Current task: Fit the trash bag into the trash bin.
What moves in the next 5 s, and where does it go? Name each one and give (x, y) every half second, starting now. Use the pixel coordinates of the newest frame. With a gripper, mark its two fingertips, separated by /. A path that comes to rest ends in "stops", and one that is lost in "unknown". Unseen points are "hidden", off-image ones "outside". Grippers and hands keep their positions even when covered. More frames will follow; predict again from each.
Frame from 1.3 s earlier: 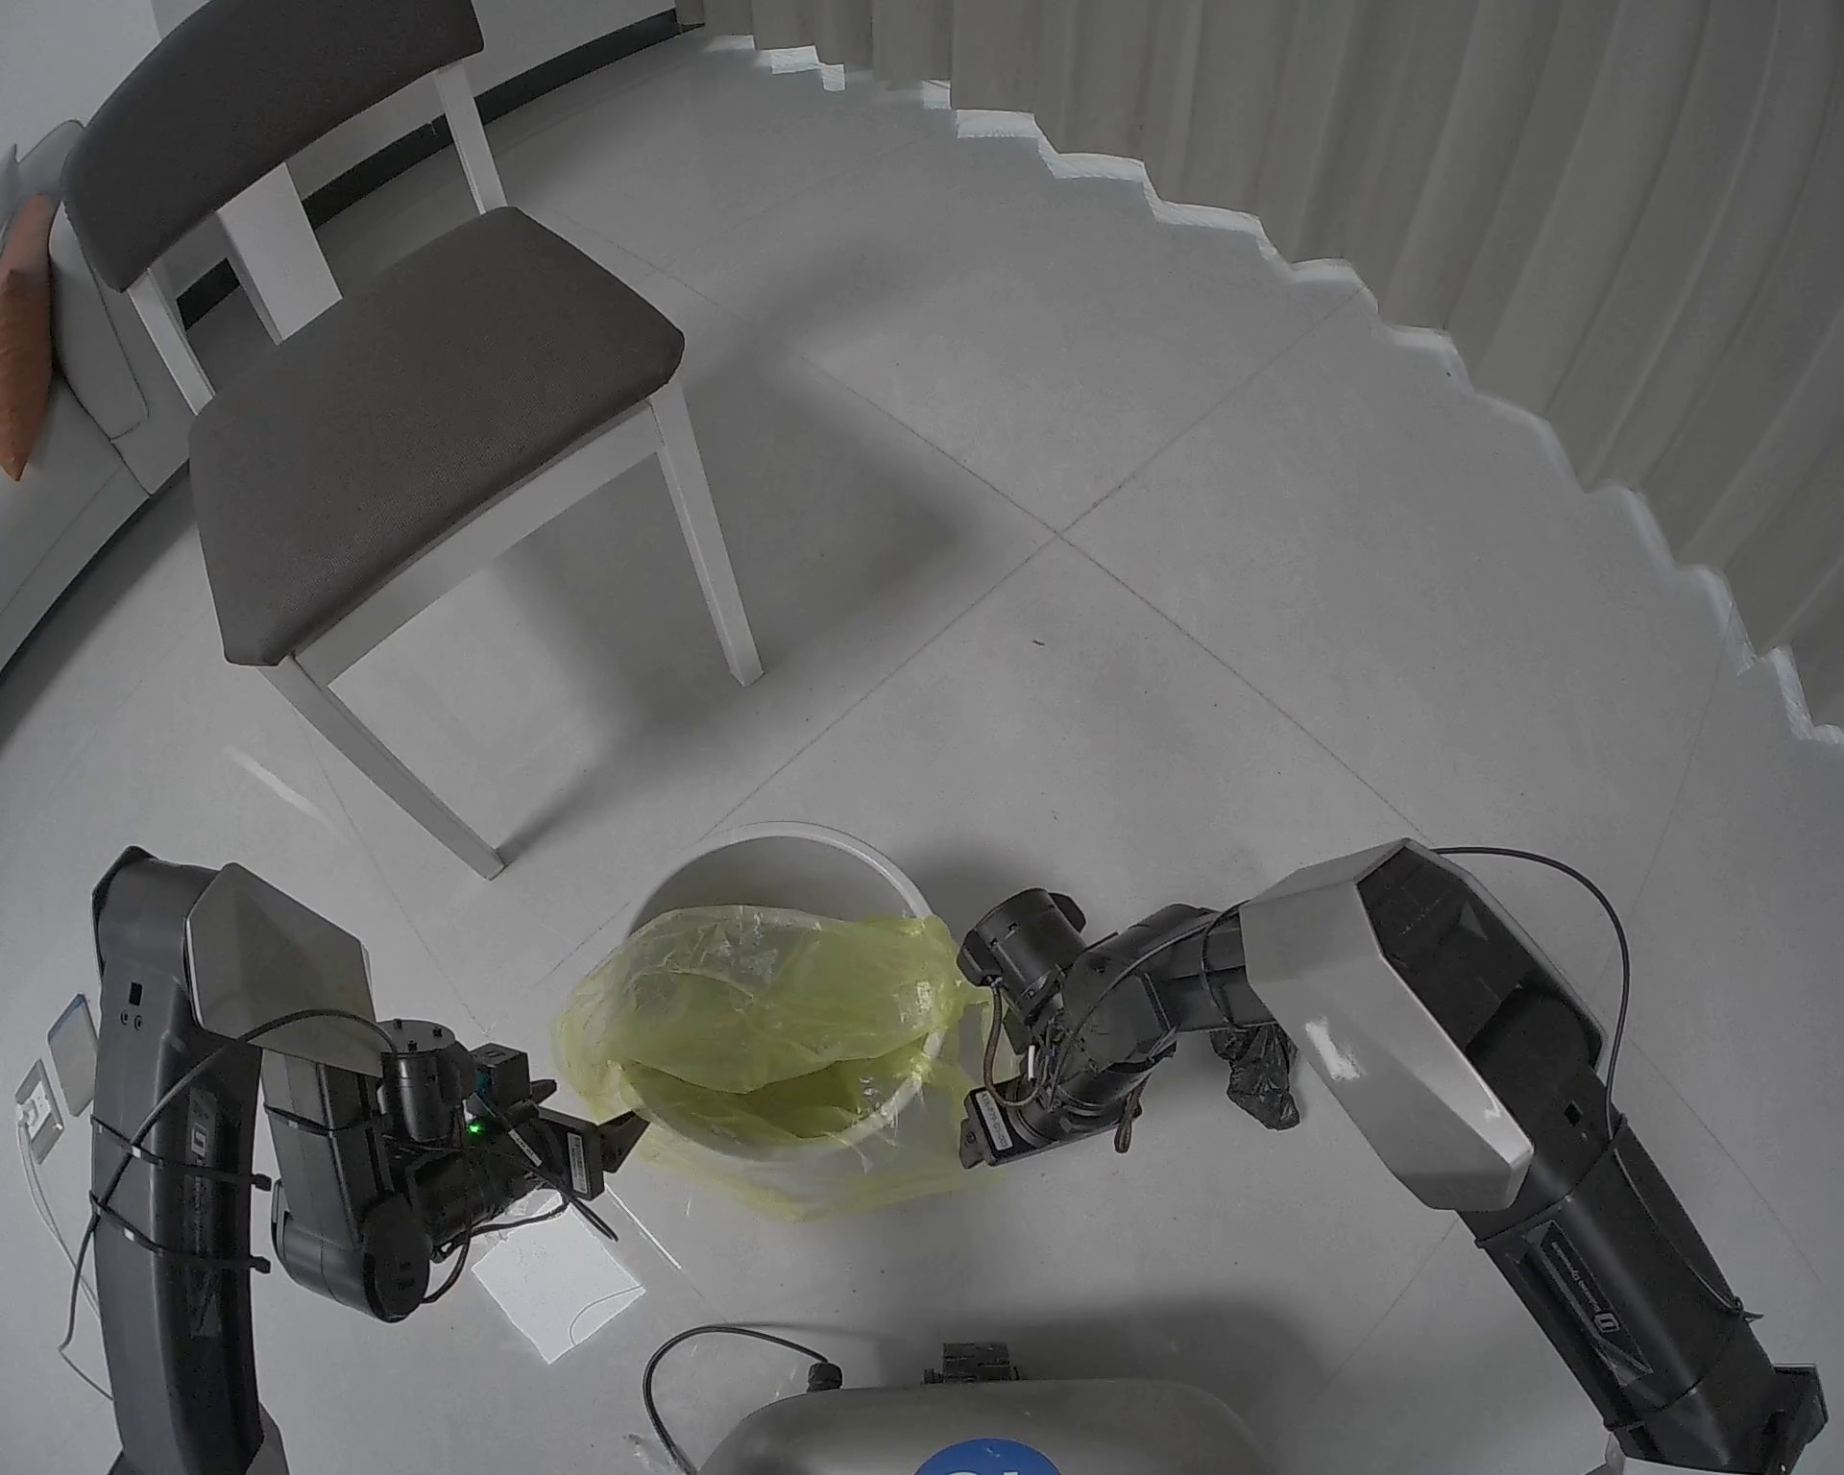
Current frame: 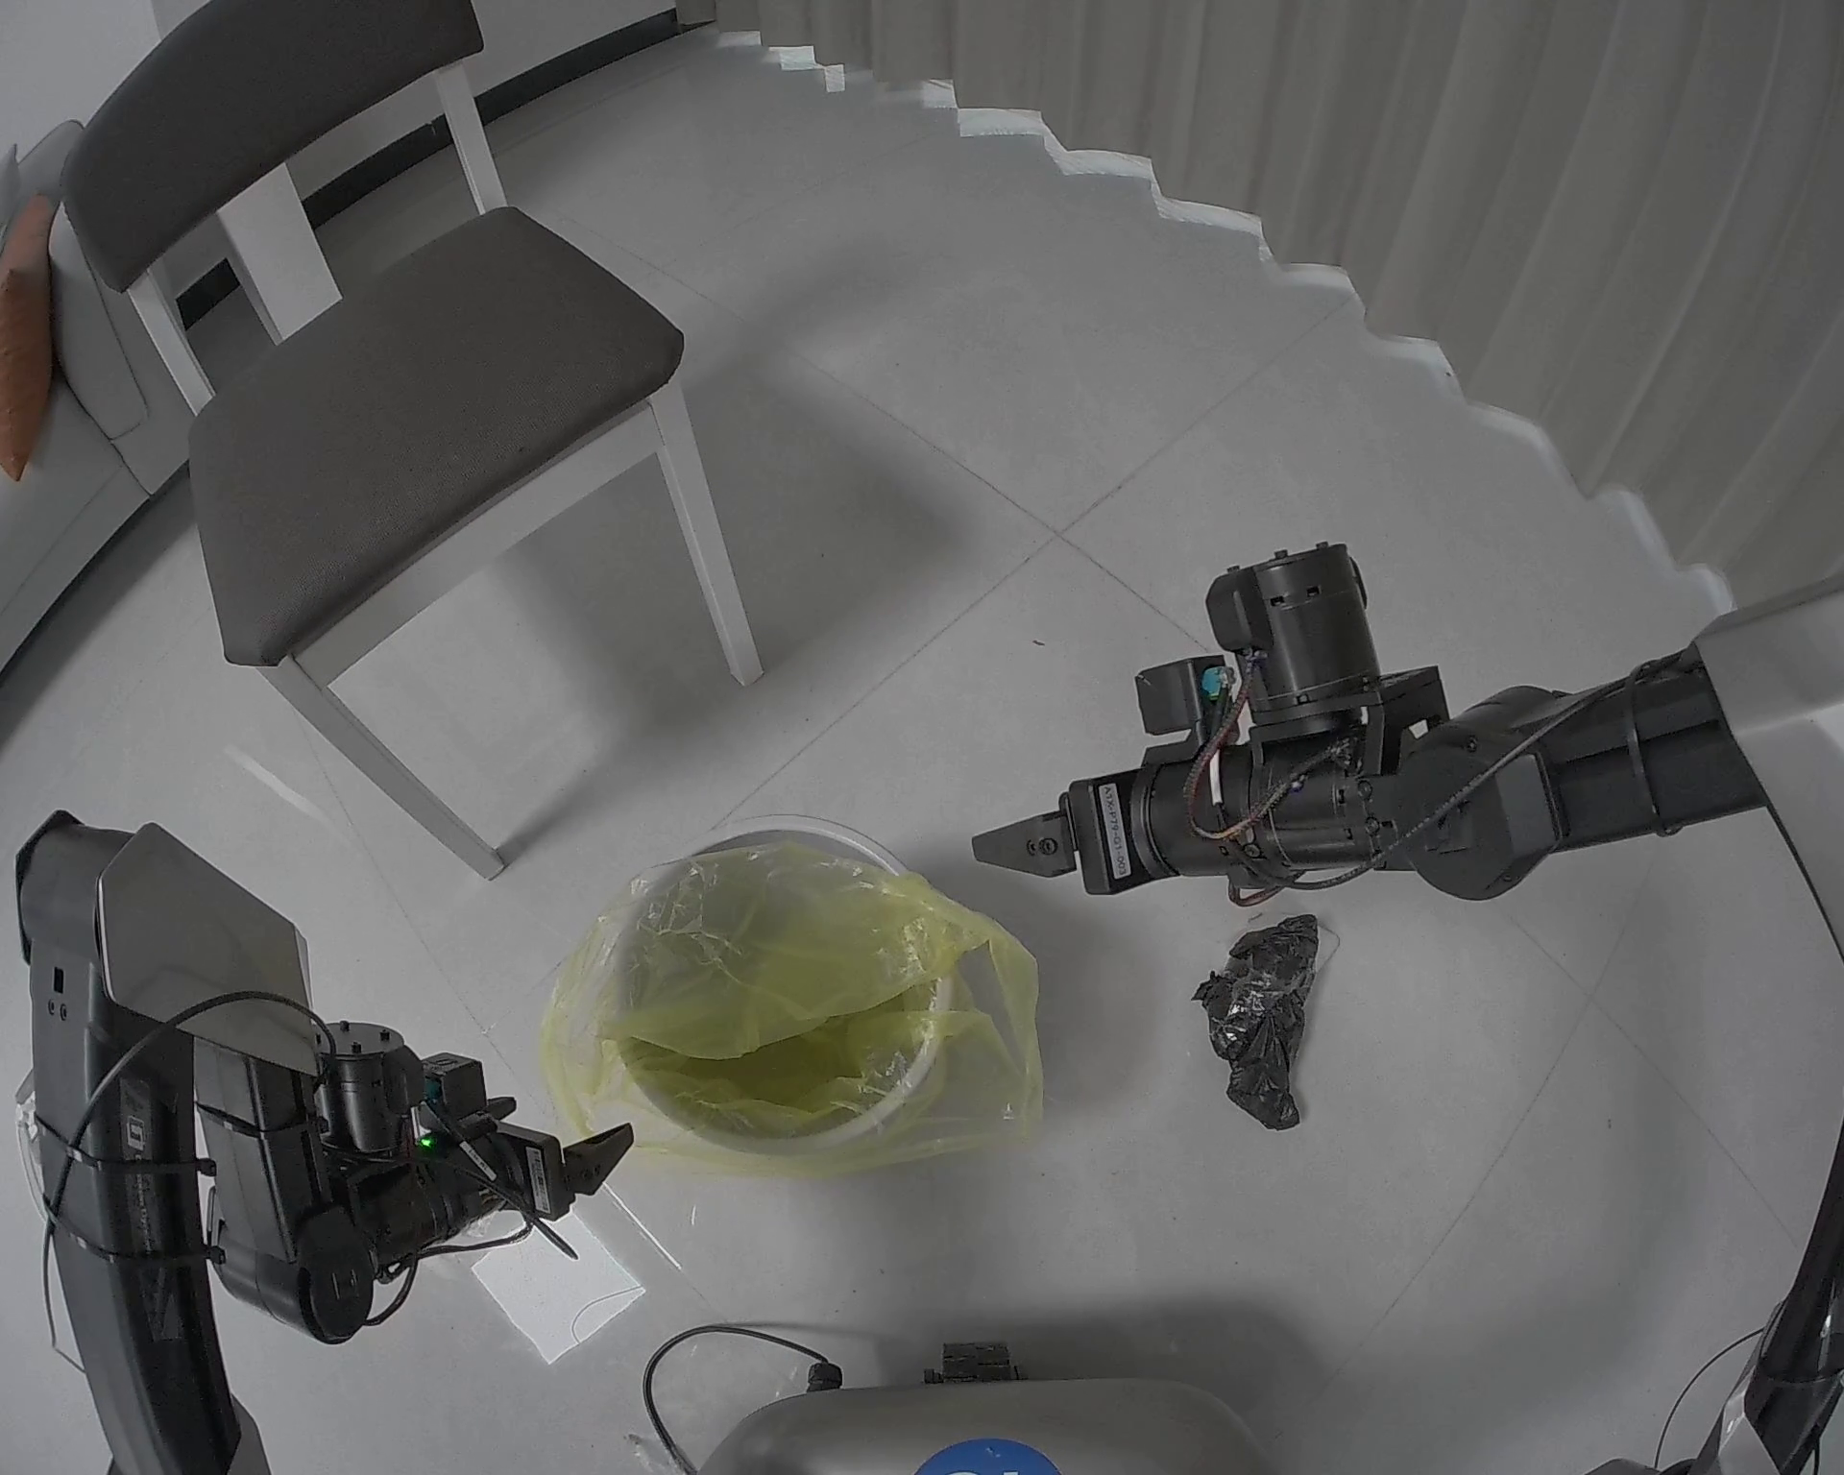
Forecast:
yellow translucent trash bag: (787, 1023) (787, 1023) (787, 1023) (787, 1023) (787, 1025) (788, 1054) (789, 1088) (789, 1077) (789, 1077) (786, 1059) (783, 1042)
robot's left gripper: (517, 1114)/(630, 1145) (510, 1109)/(624, 1140) (505, 1108)/(621, 1140) (510, 1086)/(625, 1112) (498, 1031)/(609, 1045) (514, 967)/(628, 988) (532, 939)/(641, 985) (577, 976)/(671, 1020) (617, 979)/(710, 1027) (666, 960)/(671, 962) (657, 853)/(662, 854)
robot's right gripper: (996, 822)/(1127, 797) (949, 821)/(1062, 769) (917, 879)/(1013, 808) (950, 917)/(1043, 838) (1122, 840)/(1217, 766) (1211, 816)/(1305, 744) (1223, 830)/(1315, 754) (1222, 847)/(1314, 768) (1221, 852)/(1313, 773) (1217, 854)/(1309, 776) (1212, 872)/(1303, 792)

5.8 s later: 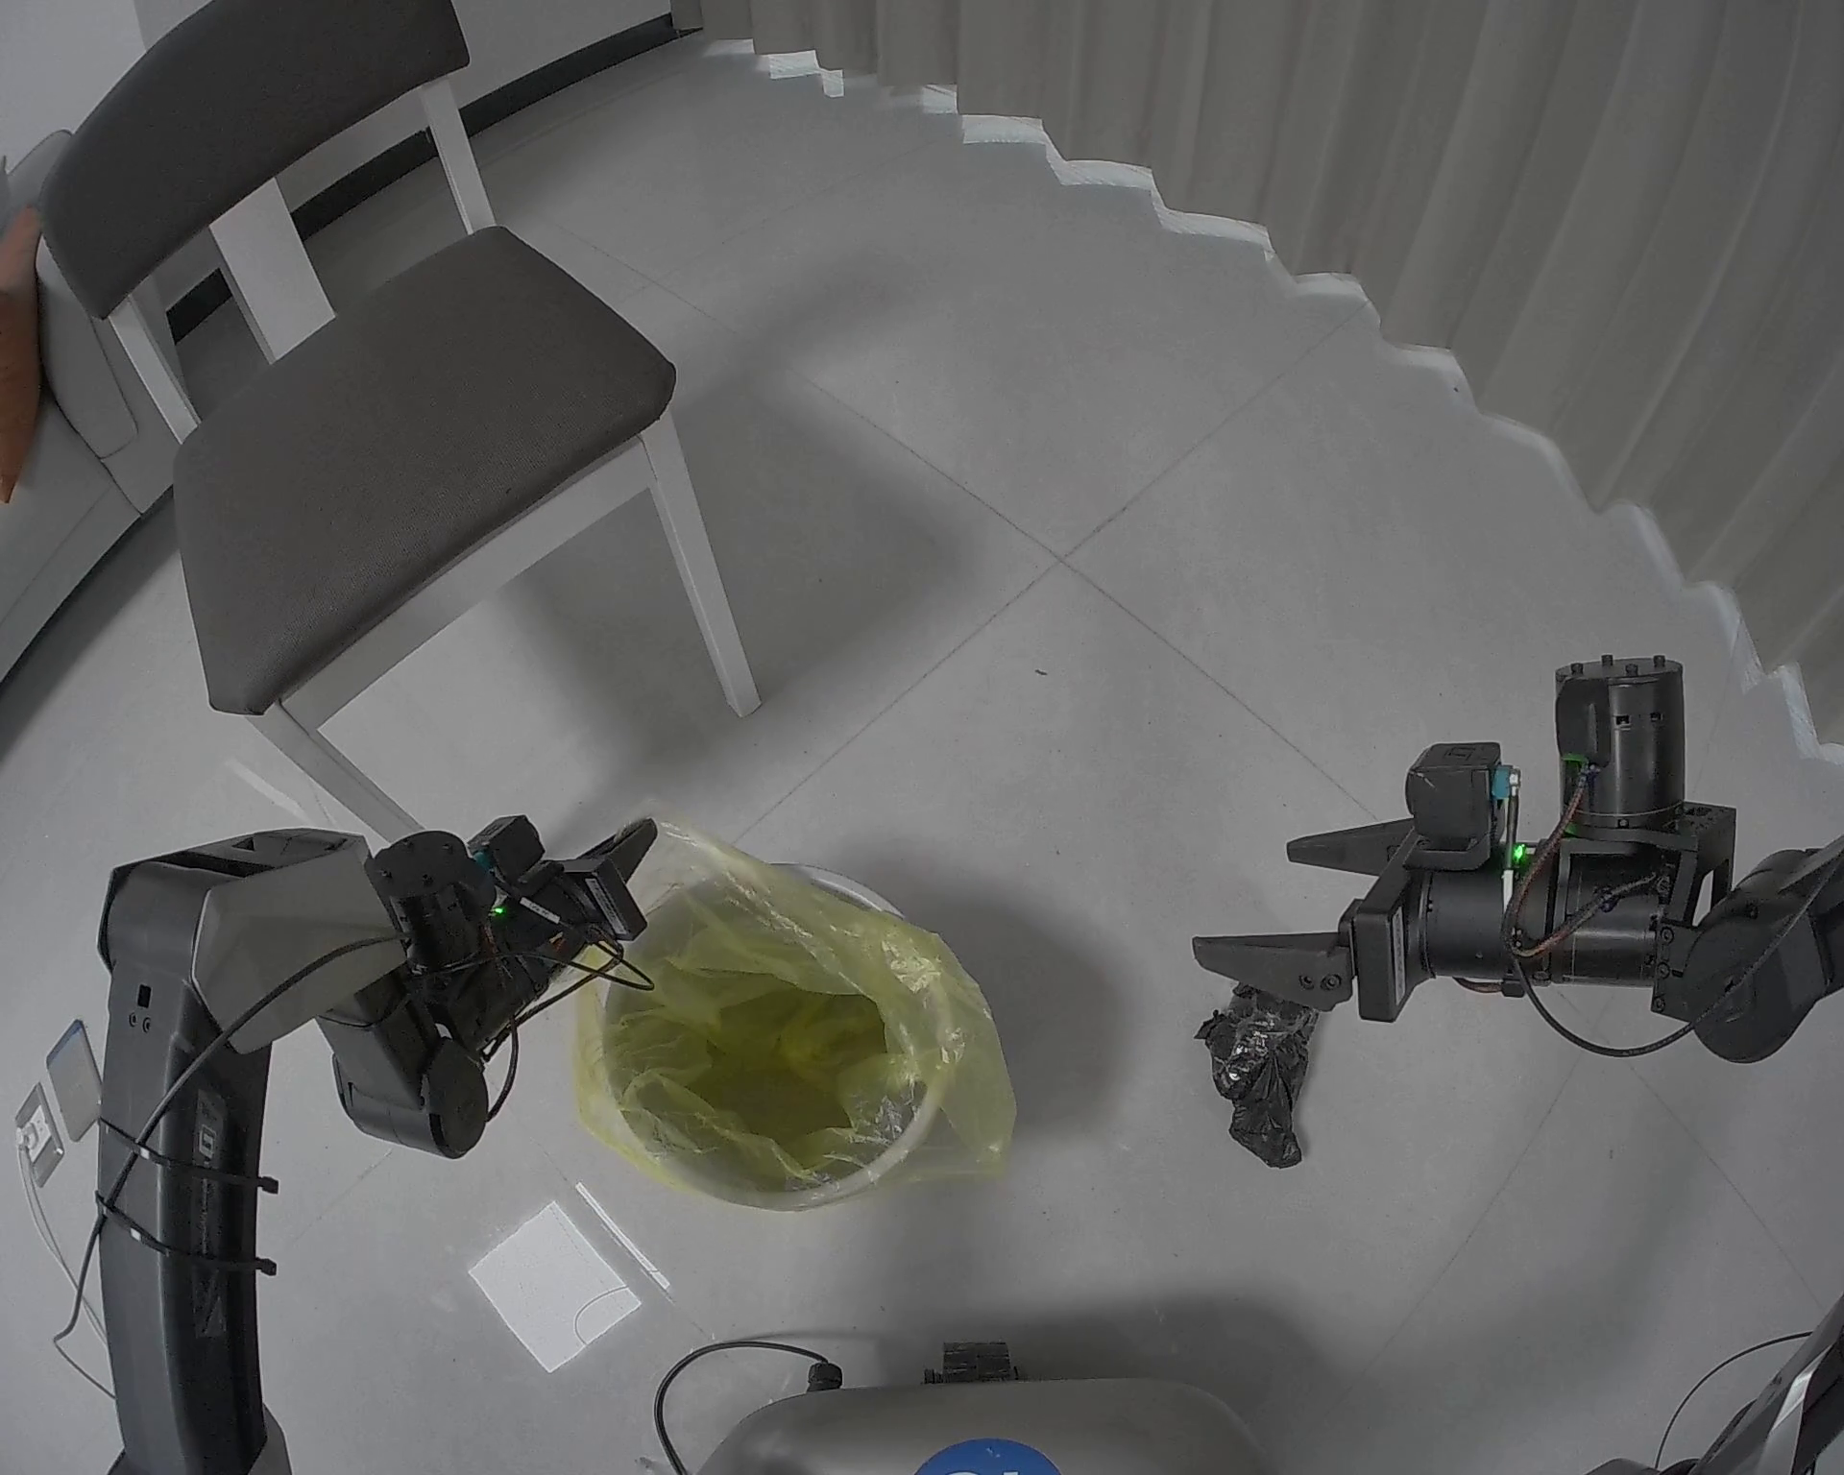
robot's left gripper: (652, 832)/(657, 832) (648, 861)/(653, 861) (647, 879)/(651, 878) (587, 899)/(670, 891) (544, 904)/(627, 891) (512, 849)/(603, 842) (474, 928)/(587, 940) (471, 879)/(592, 890) (450, 868)/(568, 883) (447, 894)/(559, 912) (445, 889)/(556, 910)
robot's right gripper: (1211, 924)/(1301, 839) (1207, 936)/(1297, 848) (1199, 944)/(1288, 856) (1195, 923)/(1284, 836) (1115, 873)/(1220, 783) (1040, 911)/(1167, 789) (1008, 882)/(1135, 779) (893, 913)/(1017, 827) (893, 1002)/(987, 879) (877, 1014)/(952, 883) (903, 984)/(952, 898)

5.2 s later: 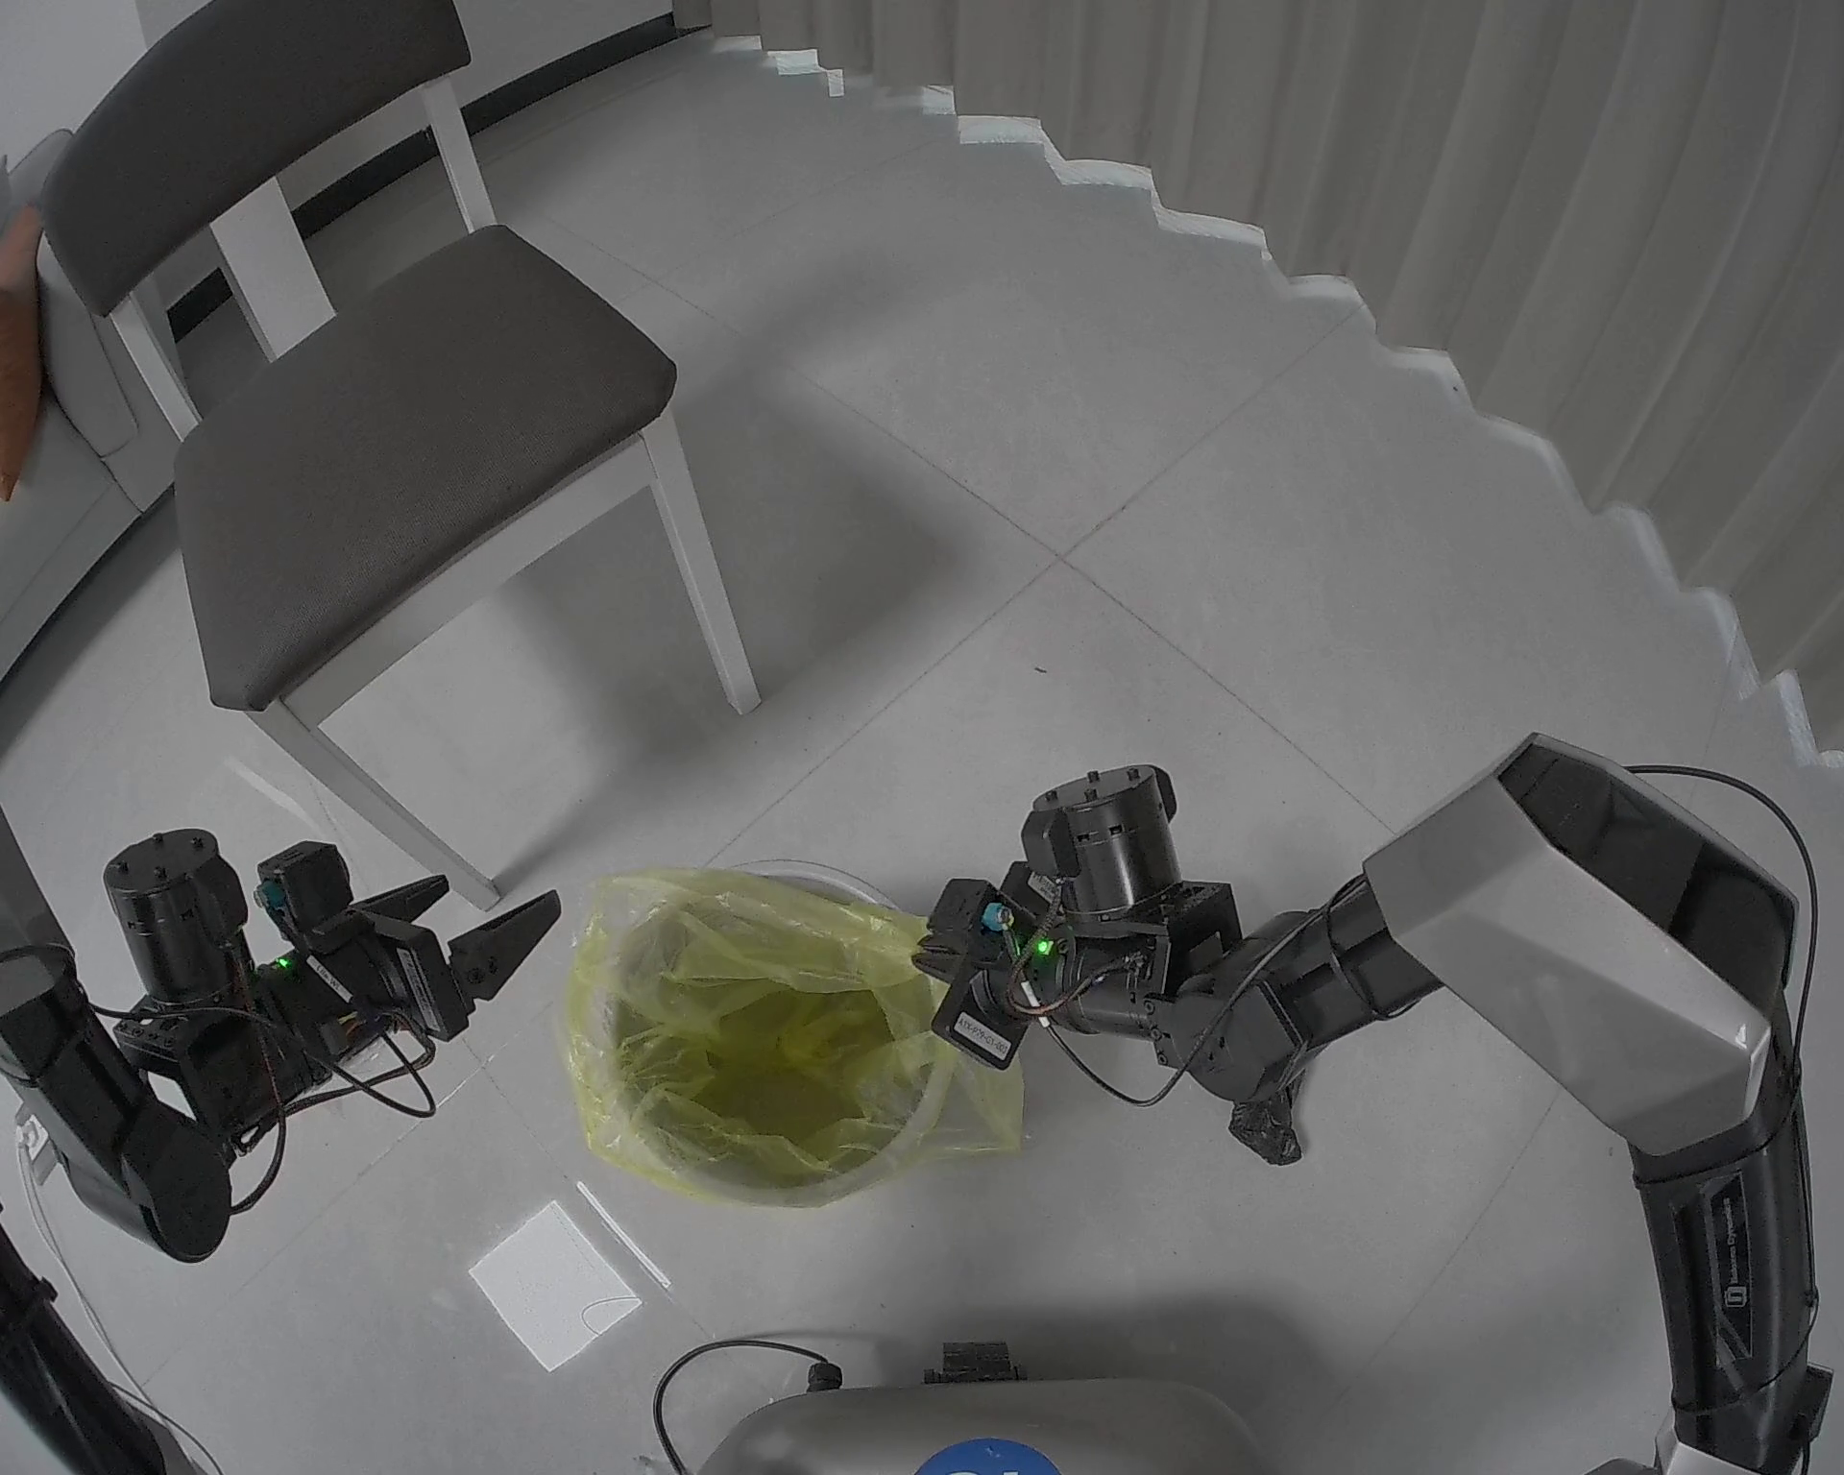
robot's left gripper: (447, 895)/(555, 918) (428, 902)/(523, 936) (453, 975)/(539, 1010) (504, 982)/(589, 1007) (523, 1006)/(604, 1024) (578, 1016)/(582, 1017) (567, 996)/(572, 996) (574, 1003)/(578, 1004) (584, 1020)/(588, 1021) (558, 1021)/(562, 1022) (516, 1021)/(585, 1033)
robot's right gripper: (931, 938)/(937, 928) (957, 883)/(960, 878) (960, 826)/(964, 821) (956, 848)/(960, 843) (957, 856)/(961, 851) (963, 850)/(967, 845) (970, 828)/(974, 823) (961, 860)/(965, 855) (968, 902)/(971, 897) (964, 920)/(968, 916) (958, 915)/(962, 911)

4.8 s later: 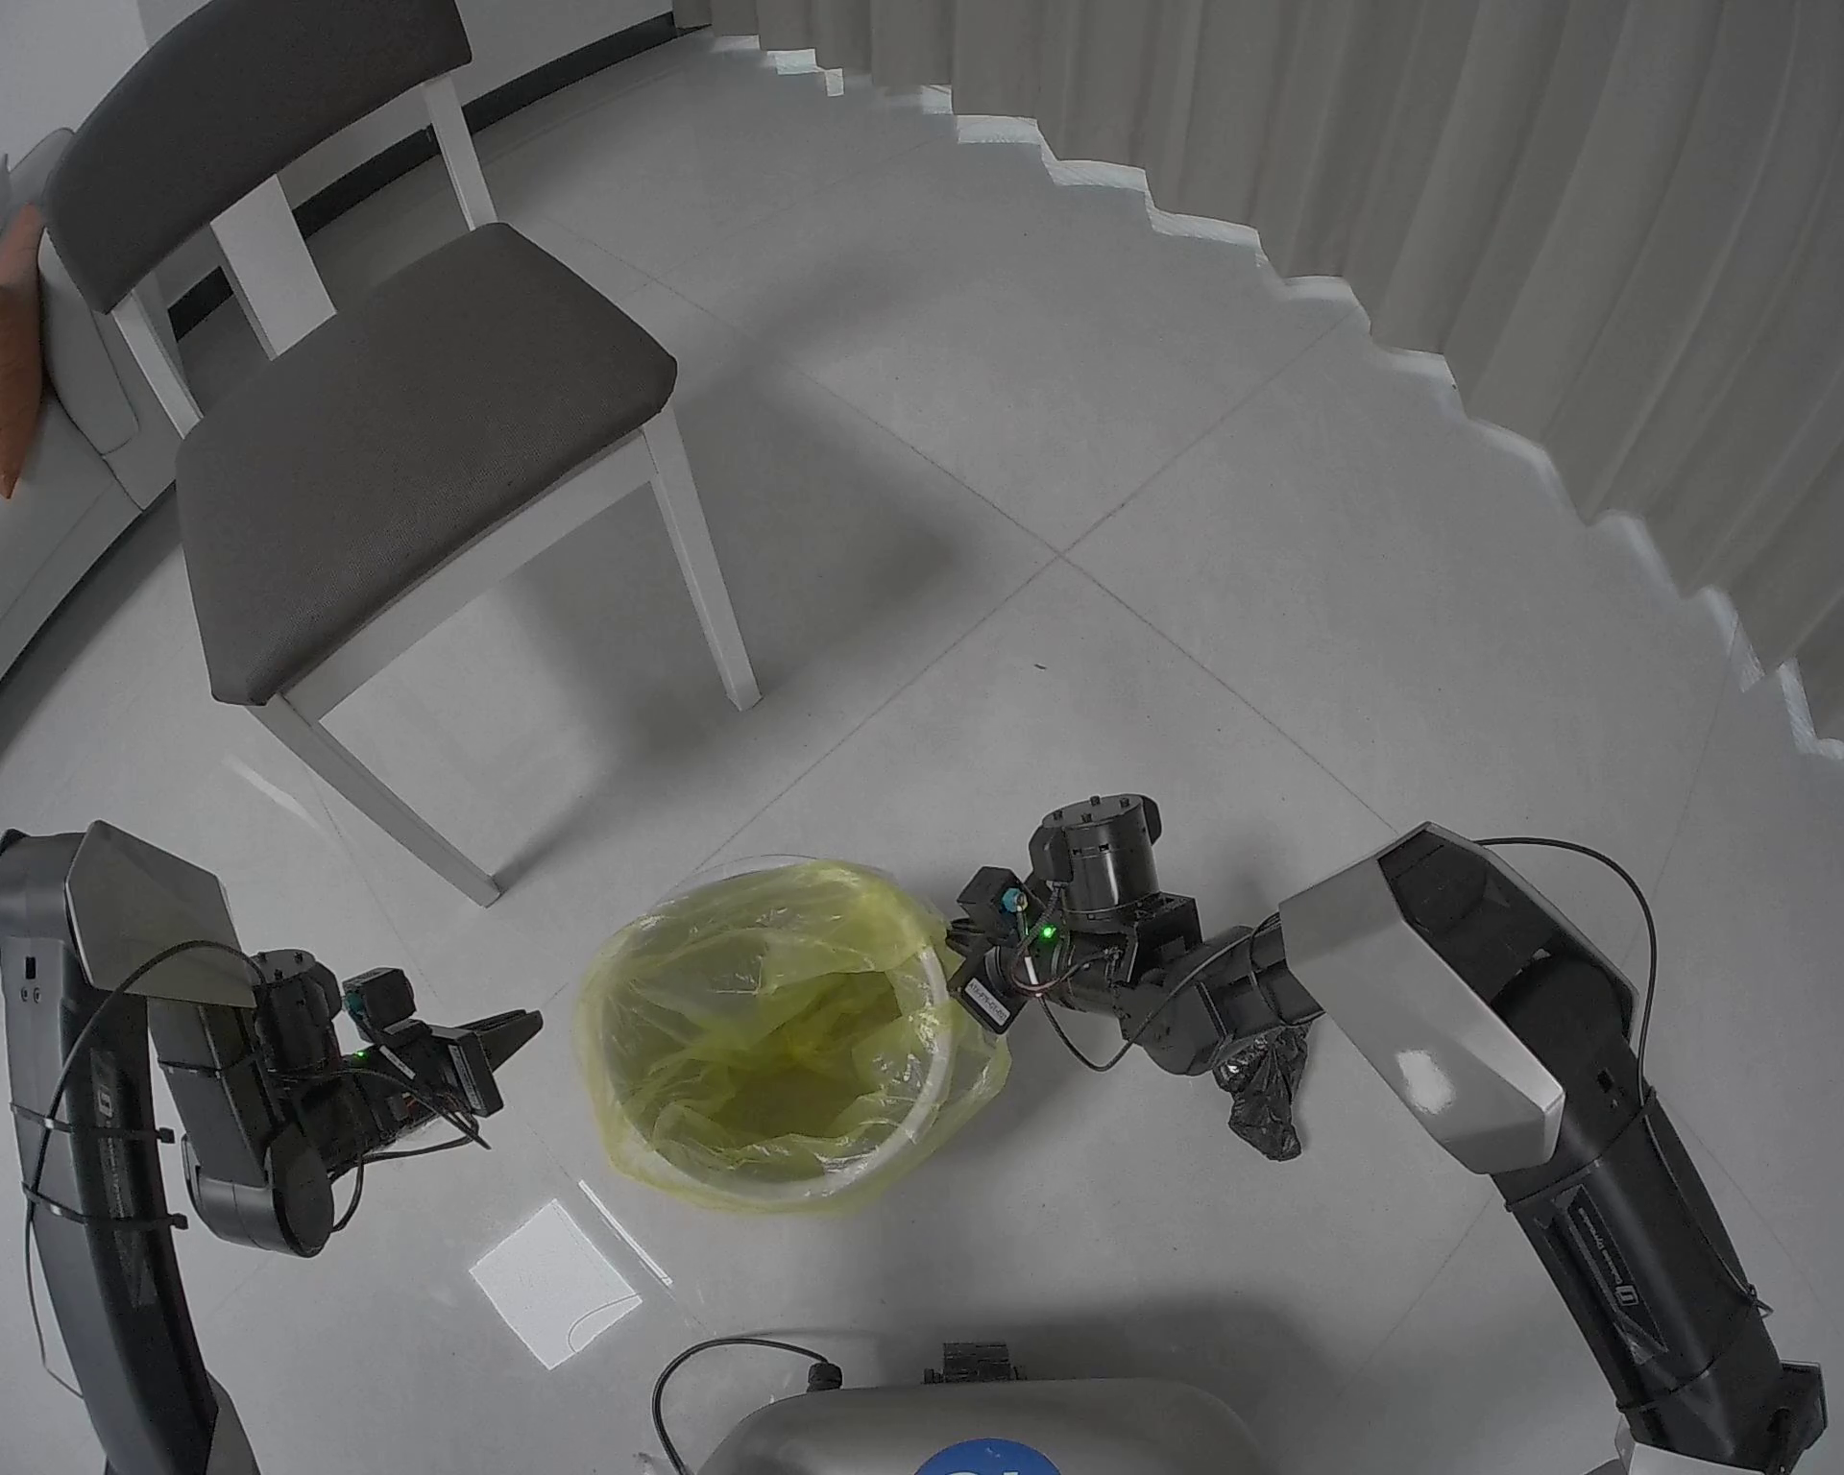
robot's left gripper: (529, 1025)/(542, 1027) (538, 1011)/(627, 1029) (563, 1002)/(656, 1024) (595, 1014)/(600, 1015) (590, 1009)/(595, 1011) (597, 995)/(602, 995) (606, 945)/(610, 945) (615, 930)/(619, 930) (609, 972)/(614, 971) (609, 986)/(613, 986) (610, 952)/(615, 951)
robot's right gripper: (961, 918)/(965, 914) (957, 915)/(960, 911) (942, 917)/(946, 912) (942, 915)/(946, 910) (952, 911)/(956, 906) (976, 889)/(980, 885) (1006, 841)/(1011, 837) (1011, 833)/(1015, 829) (1005, 892)/(1008, 888) (1012, 929)/(1016, 925) (1025, 895)/(1029, 892)

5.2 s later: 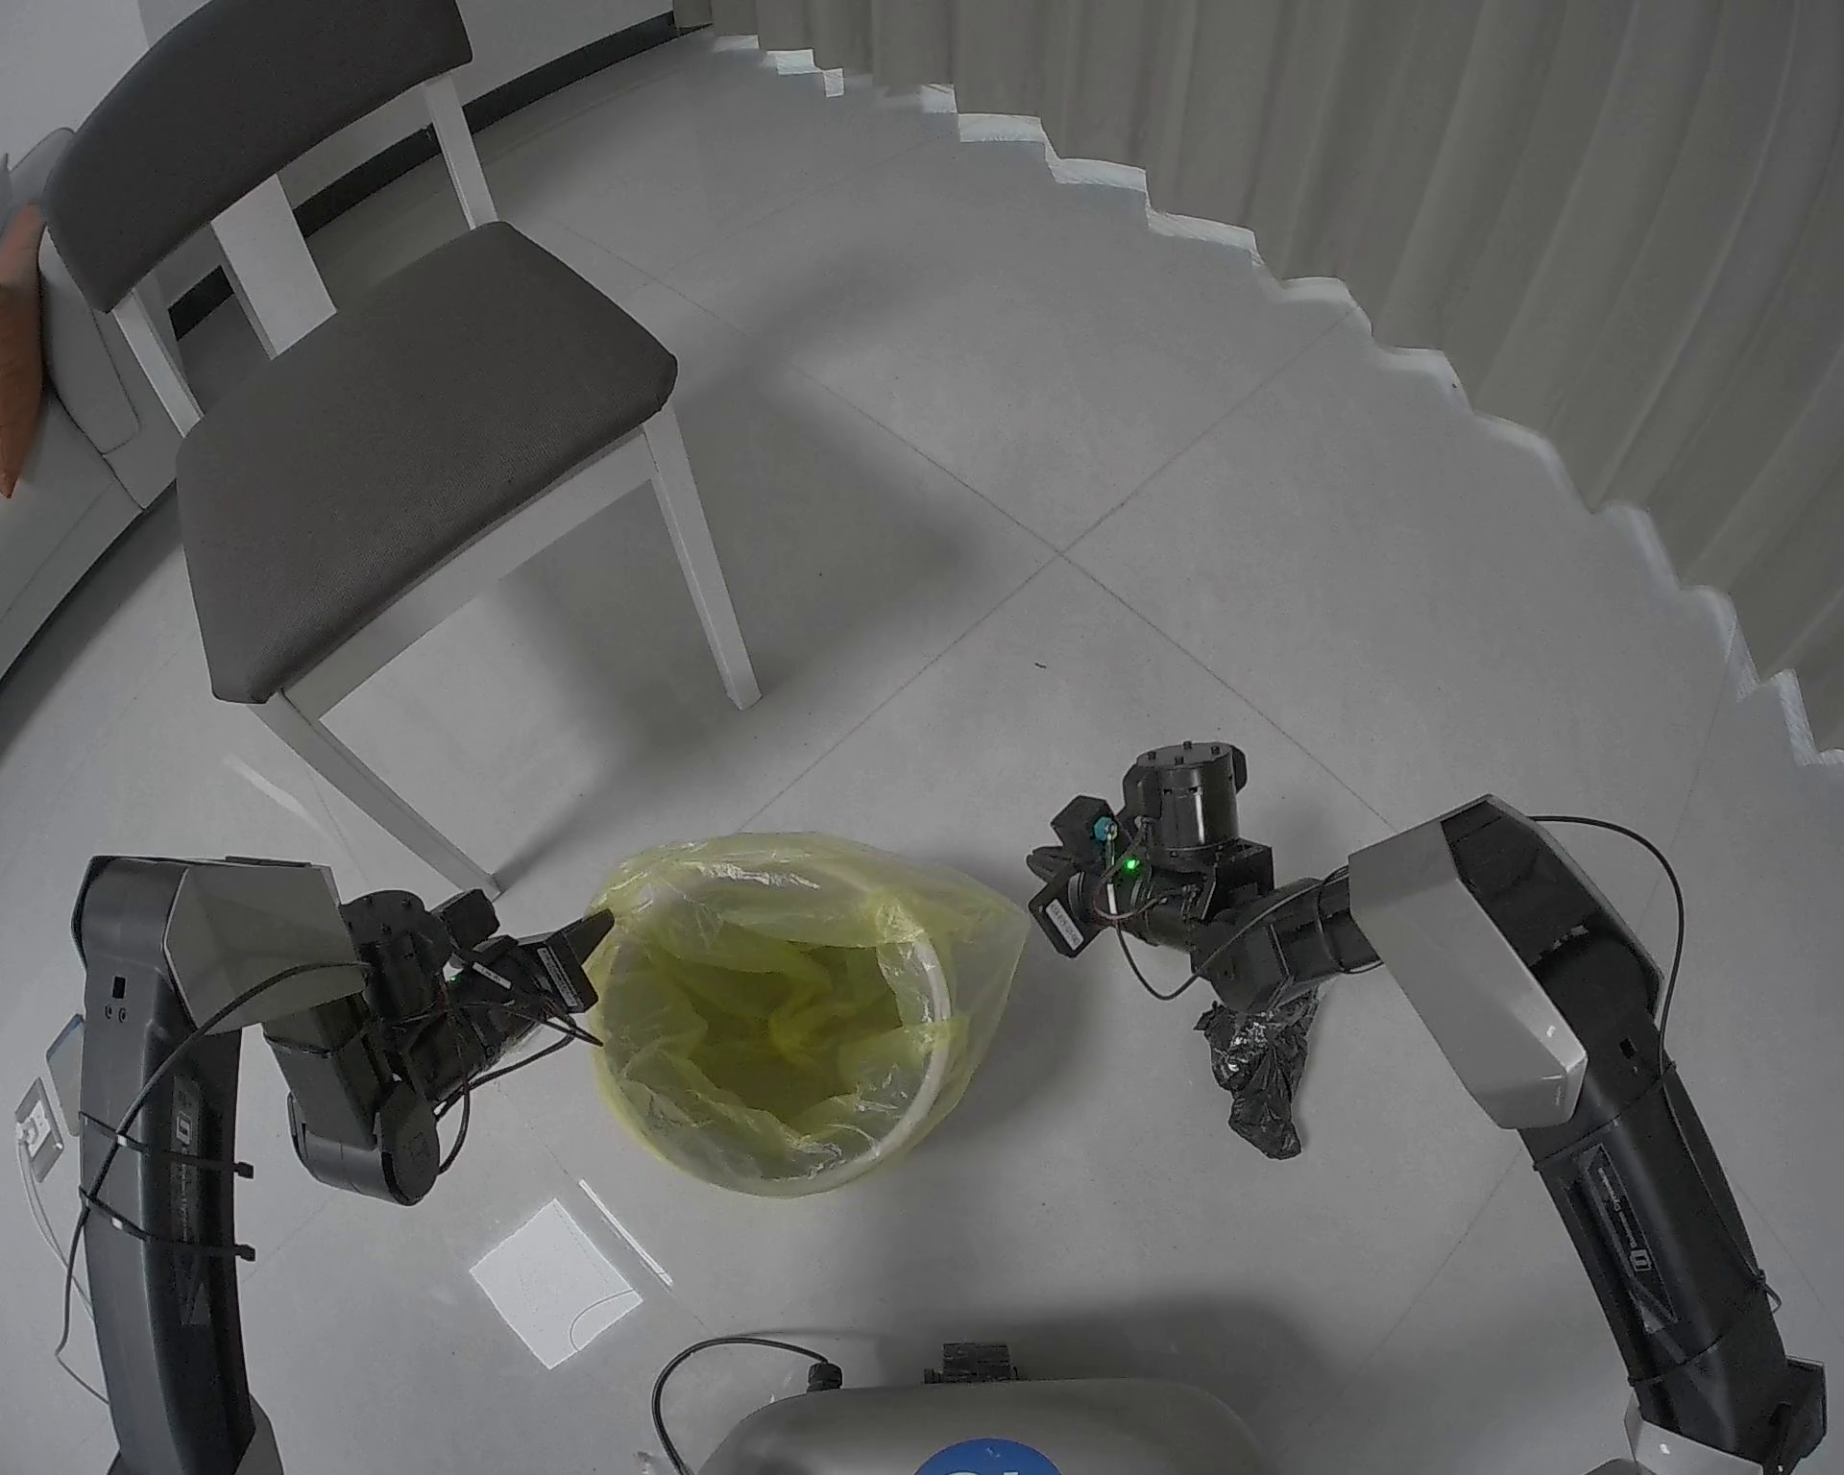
robot's right gripper: (1048, 846)/(1052, 843) (1080, 791)/(1084, 788) (966, 799)/(1069, 752) (905, 862)/(1011, 802) (820, 879)/(923, 784) (783, 936)/(877, 830) (796, 962)/(873, 862) (863, 875)/(867, 870) (881, 822)/(885, 817) (882, 831)/(886, 827) (891, 838)/(896, 834)

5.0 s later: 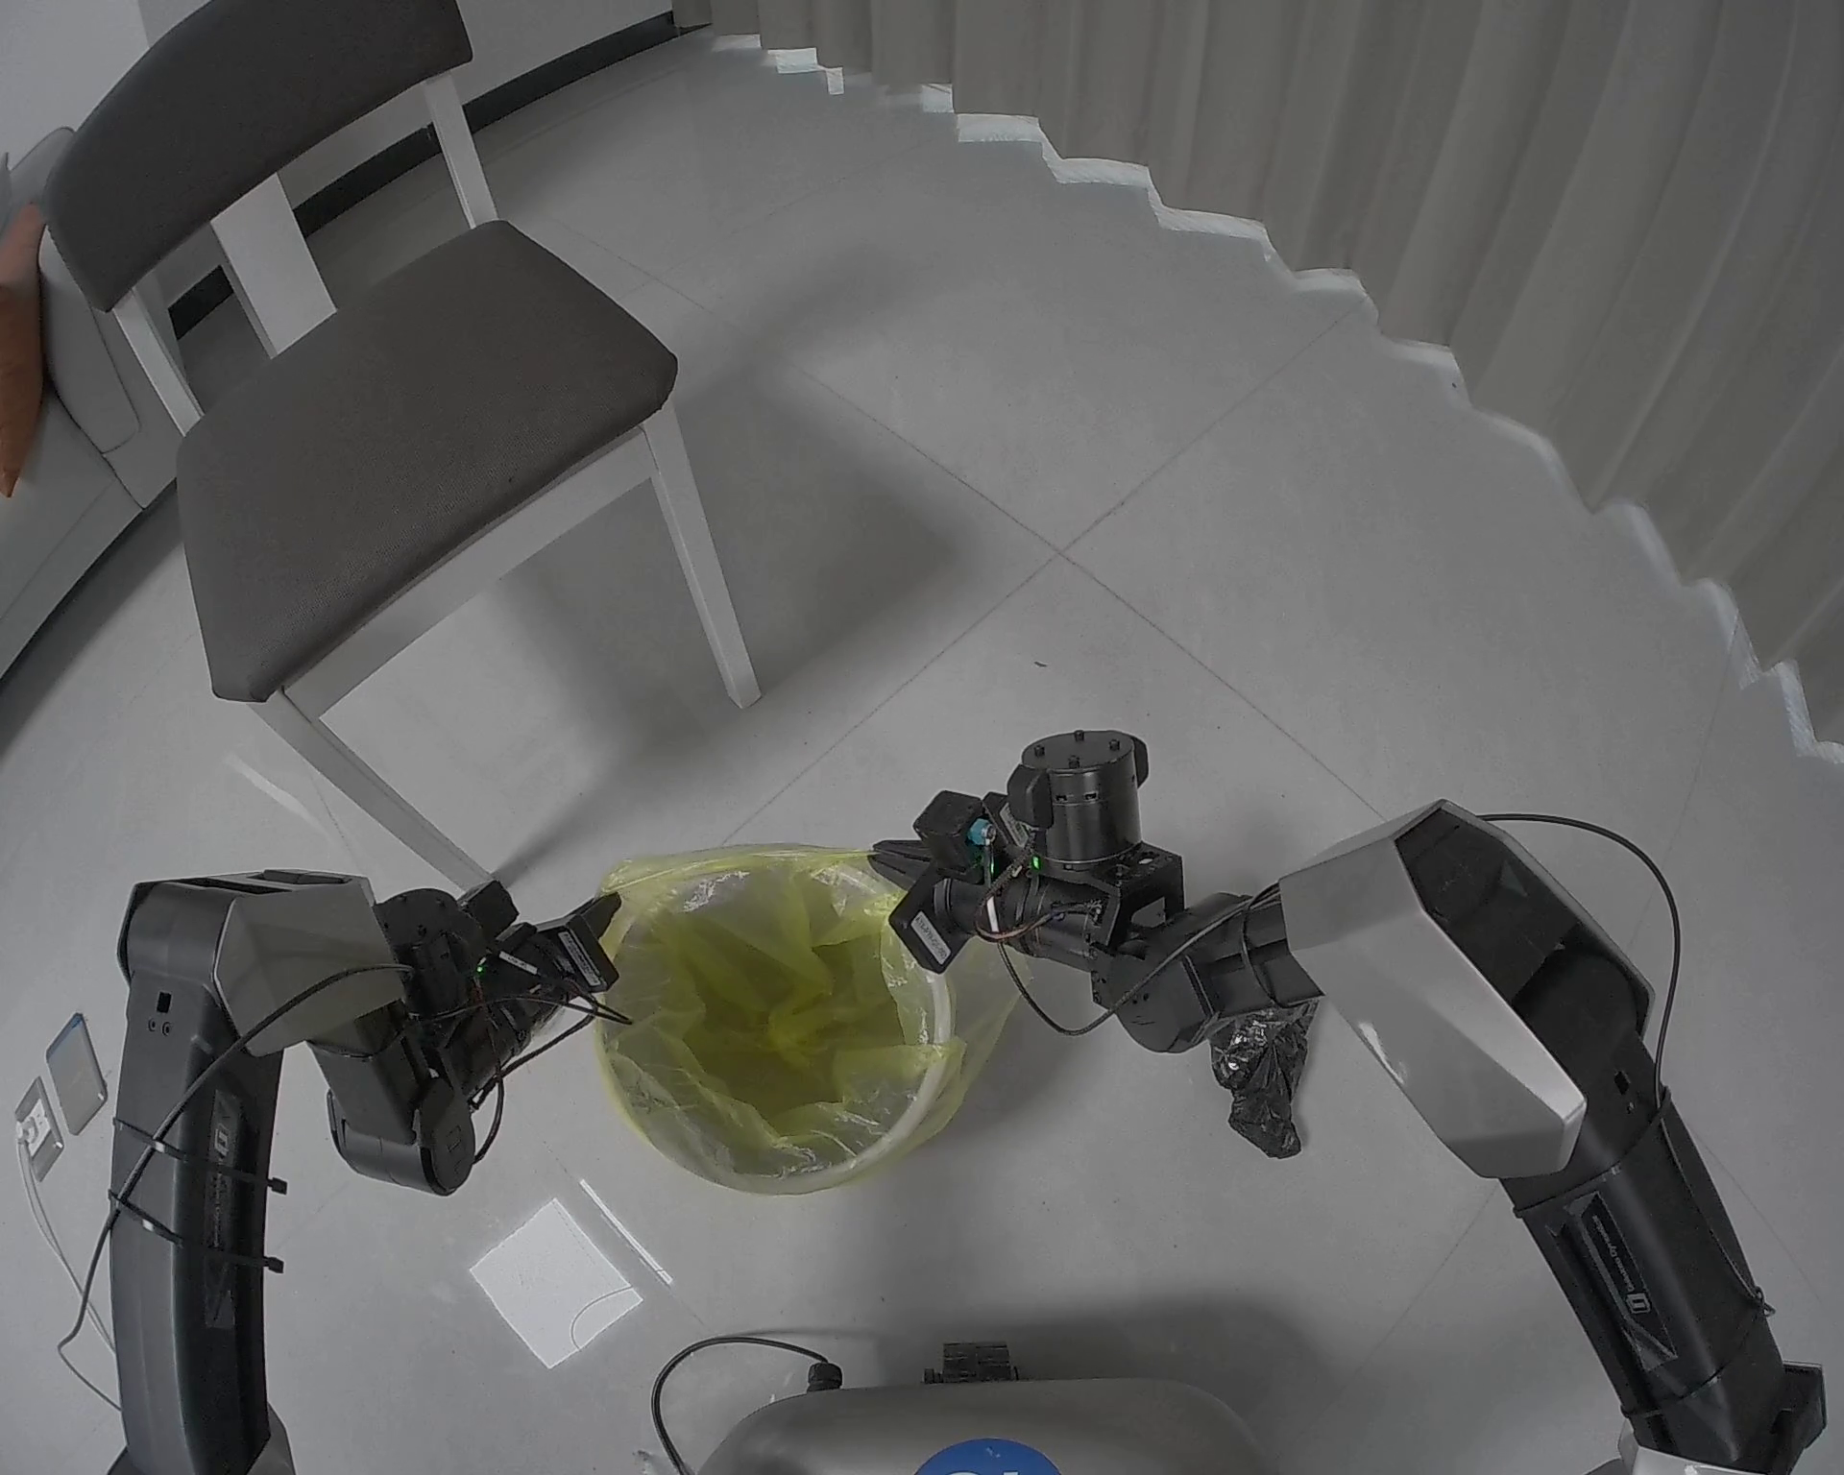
yellow translucent trash bag: (795, 1008) (798, 1008) (802, 1011) (804, 1016) (791, 1024) (787, 1029) (787, 1029) (787, 1029) (787, 1012) (789, 943) (789, 935)
robot's left gripper: (614, 902)/(618, 901) (615, 902)/(619, 901) (612, 901)/(616, 900) (565, 933)/(647, 909) (521, 970)/(598, 944) (512, 976)/(579, 946) (539, 1001)/(587, 968) (501, 1005)/(557, 982) (479, 963)/(538, 945) (463, 928)/(523, 911) (458, 909)/(519, 895)
robot's right gripper: (891, 838)/(896, 834) (851, 864)/(943, 770) (897, 807)/(995, 715) (1011, 731)/(1116, 650) (1184, 728)/(1288, 667) (1243, 774)/(1345, 724) (1238, 805)/(1338, 758) (1240, 878)/(1336, 830) (1253, 938)/(1344, 893) (1269, 935)/(1358, 896) (1281, 903)/(1365, 868)

